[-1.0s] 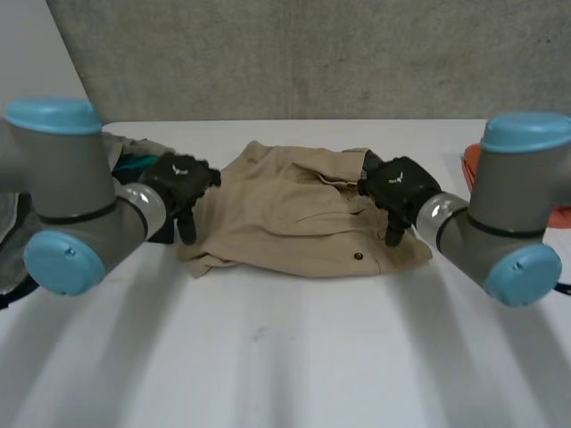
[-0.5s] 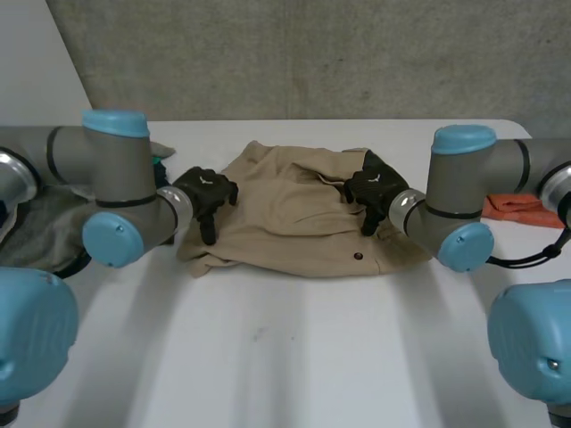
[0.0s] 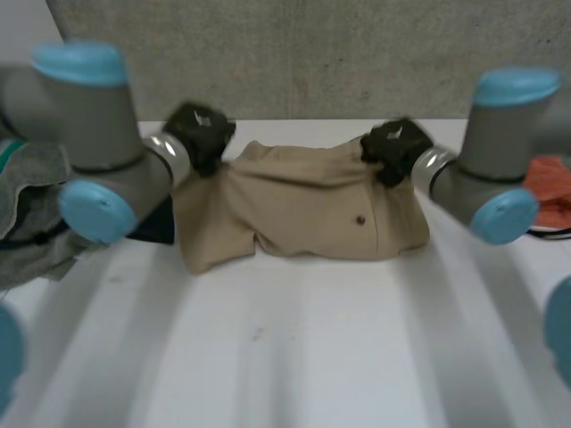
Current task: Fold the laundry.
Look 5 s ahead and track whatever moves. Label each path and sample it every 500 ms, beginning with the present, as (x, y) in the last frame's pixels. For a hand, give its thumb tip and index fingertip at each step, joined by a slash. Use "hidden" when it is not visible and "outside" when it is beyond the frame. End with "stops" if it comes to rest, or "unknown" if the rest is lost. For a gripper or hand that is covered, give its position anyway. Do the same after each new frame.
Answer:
khaki shorts: (299, 205) (312, 85) (326, 111) (350, 156) (341, 168) (332, 180) (303, 197) (284, 49) (287, 214) (287, 299) (285, 299)
left black-gloved robot hand: (209, 173)/(219, 159) outside outside (212, 98)/(217, 64) (201, 119)/(202, 86) (189, 140)/(187, 107) (186, 136)/(190, 111) outside (198, 282)/(211, 254) (171, 332)/(202, 253) (192, 267)/(211, 229)
right black-gloved robot hand: (383, 179)/(368, 160) outside outside (409, 97)/(401, 82) (413, 97)/(404, 80) (417, 97)/(408, 79) (405, 121)/(396, 102) outside (403, 260)/(388, 247) (450, 331)/(426, 317) (432, 324)/(411, 308)

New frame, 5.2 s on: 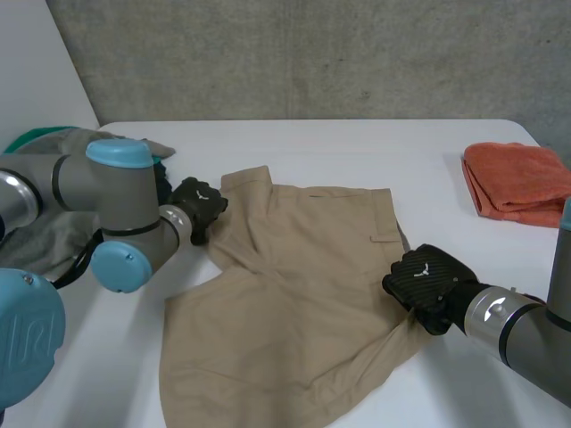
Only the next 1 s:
khaki shorts: (284, 299) (279, 284) (274, 269)
left black-gloved robot hand: (200, 241)/(215, 219) (204, 299)/(223, 254) (208, 357)/(231, 288)
right black-gloved robot hand: (425, 322)/(404, 304) (411, 282)/(394, 264) (397, 242)/(384, 224)

